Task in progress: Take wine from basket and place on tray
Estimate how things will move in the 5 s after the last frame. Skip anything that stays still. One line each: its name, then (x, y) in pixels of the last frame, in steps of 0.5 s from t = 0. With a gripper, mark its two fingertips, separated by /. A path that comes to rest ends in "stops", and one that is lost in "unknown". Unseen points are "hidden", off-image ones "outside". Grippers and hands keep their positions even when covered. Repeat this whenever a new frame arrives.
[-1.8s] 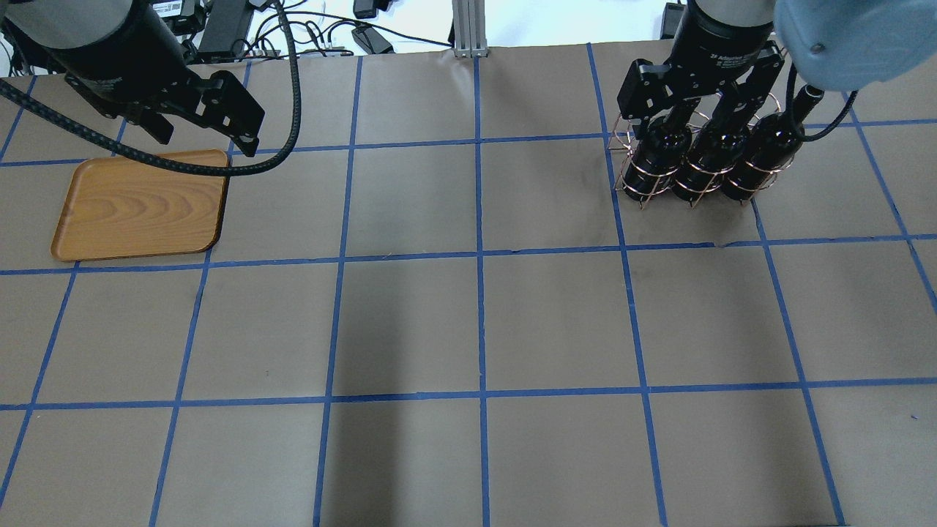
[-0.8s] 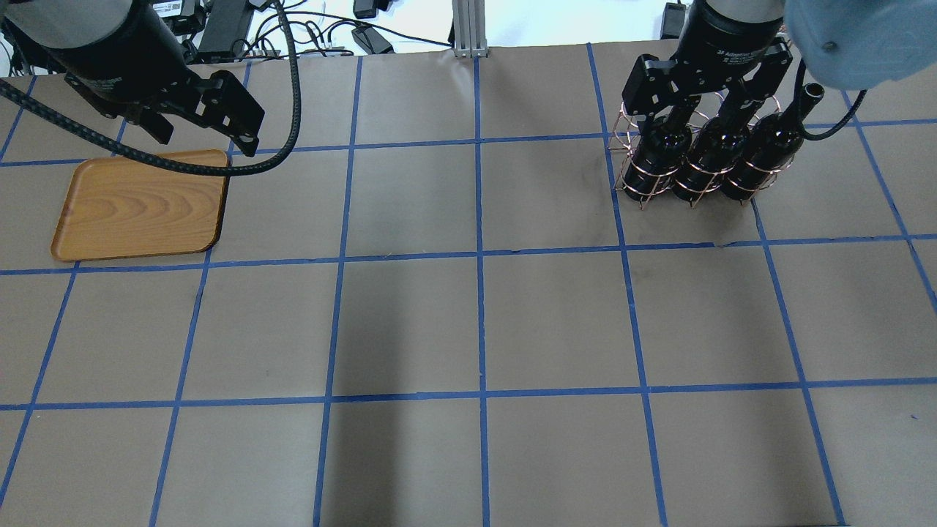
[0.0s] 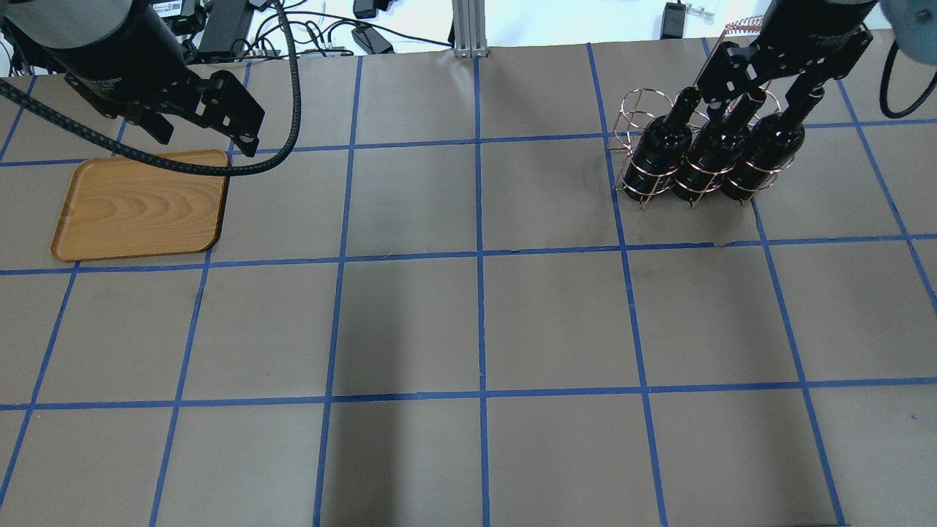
dark wine bottle: (716, 151) (716, 151) (716, 151) (716, 151) (716, 151) (716, 151) (716, 151) (717, 149) (720, 143) (729, 127) (736, 141)
robot's right gripper: (713, 113)/(788, 100) (749, 92)/(818, 74) (738, 105)/(797, 90) (731, 108)/(784, 94) (729, 105)/(773, 94) (729, 105)/(762, 97) (731, 104)/(760, 97) (735, 102)/(756, 97) (738, 97)/(760, 92) (757, 69)/(781, 63) (767, 68)/(795, 63)

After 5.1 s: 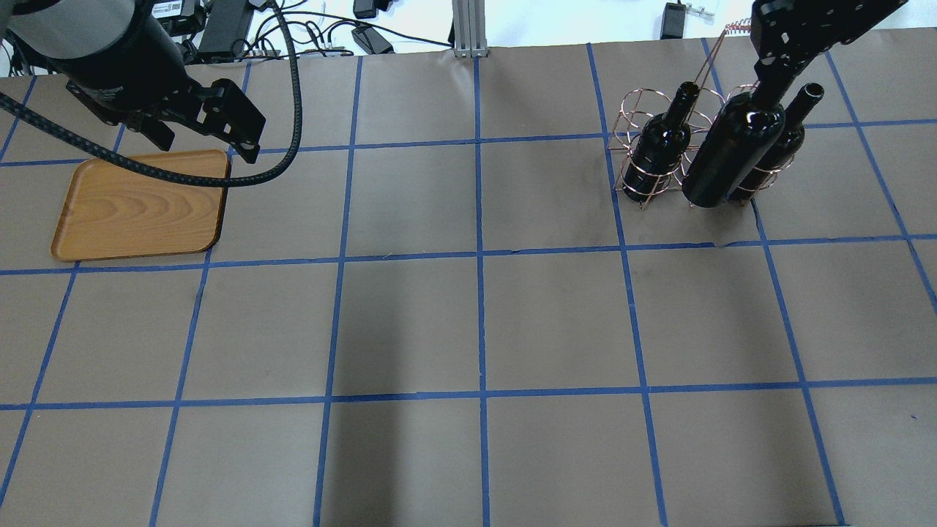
dark wine bottle: (736, 145) (635, 168) (533, 190) (466, 216) (439, 245) (436, 252) (433, 260) stops
robot's right gripper: (762, 70)/(790, 65) (653, 97)/(682, 96) (519, 128)/(545, 129) (449, 164)/(473, 167) (425, 194)/(449, 197) (420, 203)/(443, 206) (415, 215)/(441, 217) (399, 186)/(468, 194) (480, 123)/(551, 130) (567, 93)/(640, 93) (608, 105)/(682, 95)

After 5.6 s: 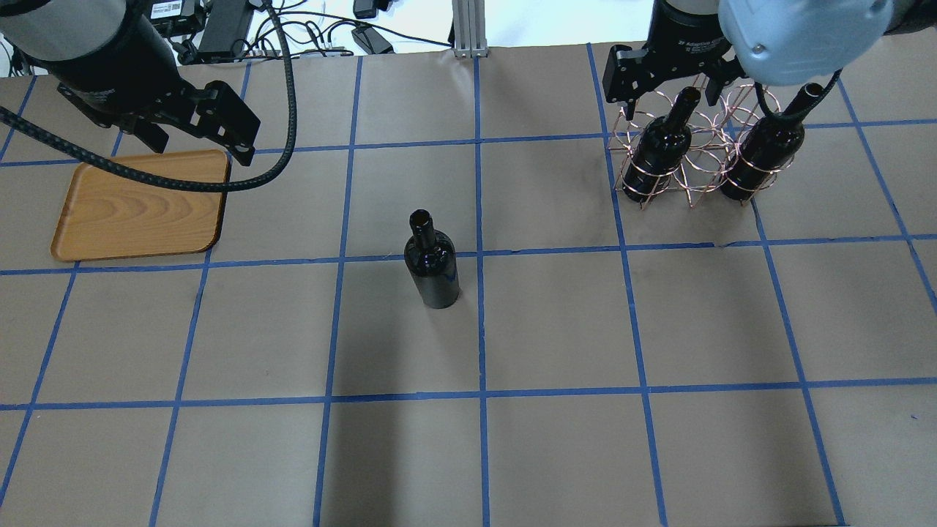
robot's right gripper: (634, 112)/(710, 100) (647, 118)/(723, 106) (656, 128)/(732, 120) (648, 126)/(722, 121) (649, 126)/(723, 120) (650, 126)/(724, 120) (649, 129)/(723, 122) (650, 129)/(724, 122) stops

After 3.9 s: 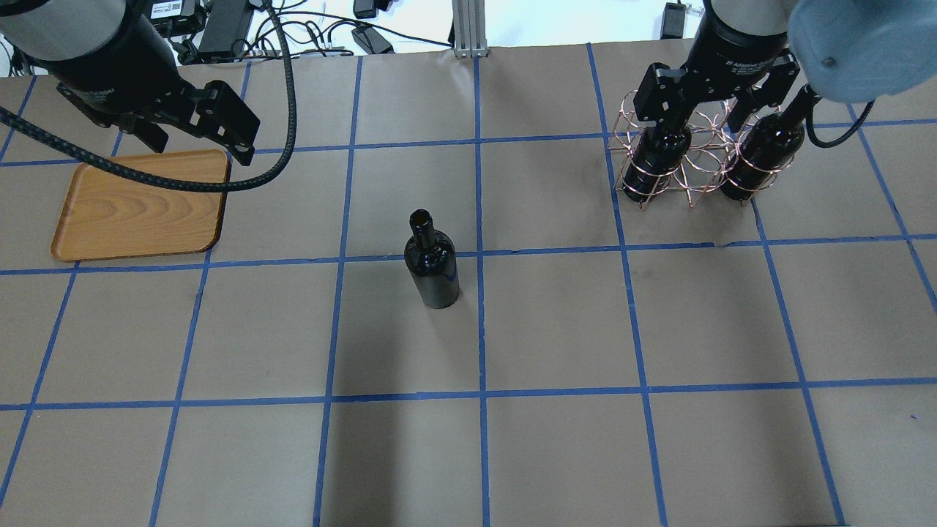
robot's left gripper: (167, 145)/(246, 155) (167, 145)/(247, 155) (168, 145)/(247, 155) (169, 145)/(248, 156) (173, 145)/(251, 155) (198, 153)/(275, 157) (297, 163)/(372, 161) (379, 193)/(447, 190) (392, 226)/(457, 226) (397, 229)/(457, 229) (405, 226)/(452, 226)

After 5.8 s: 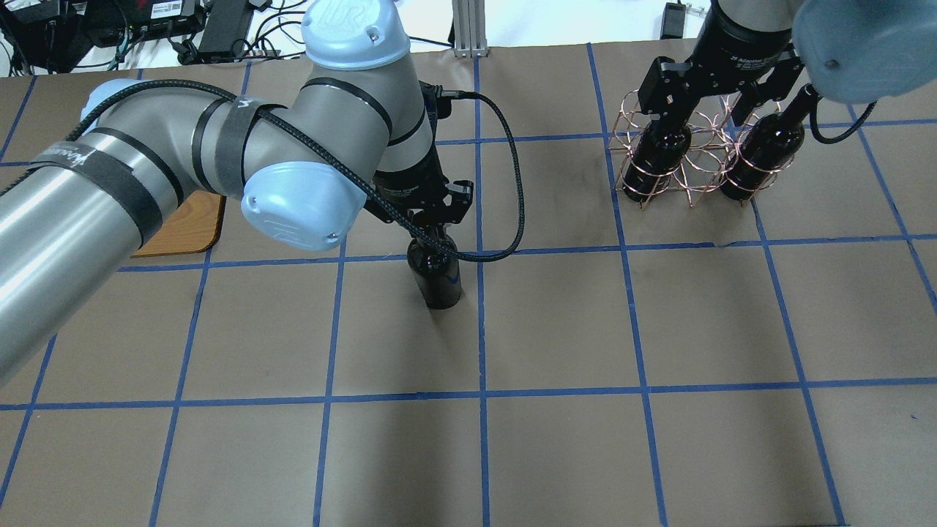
dark wine bottle: (433, 265) (428, 257) (416, 244) (311, 220) (206, 197) (121, 177) (107, 173) (102, 175) (102, 180) stops
robot's left gripper: (416, 229)/(443, 229) (416, 226)/(439, 226) (384, 198)/(407, 198) (276, 144)/(300, 144) (135, 133)/(158, 134) (61, 132)/(82, 132) (44, 130)/(65, 130) (49, 136)/(68, 136) (44, 146)/(63, 145) (29, 147)/(68, 145) outside/(38, 138)

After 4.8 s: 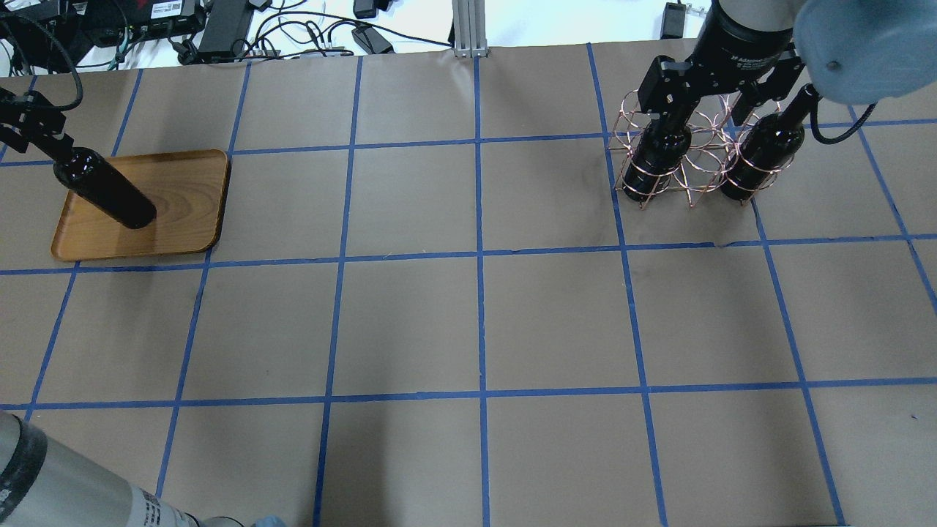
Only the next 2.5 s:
robot's left gripper: (7, 145)/(52, 142) outside/(47, 130) (103, 109)/(164, 106) (229, 141)/(293, 138) (245, 151)/(317, 150) (237, 152)/(317, 152)

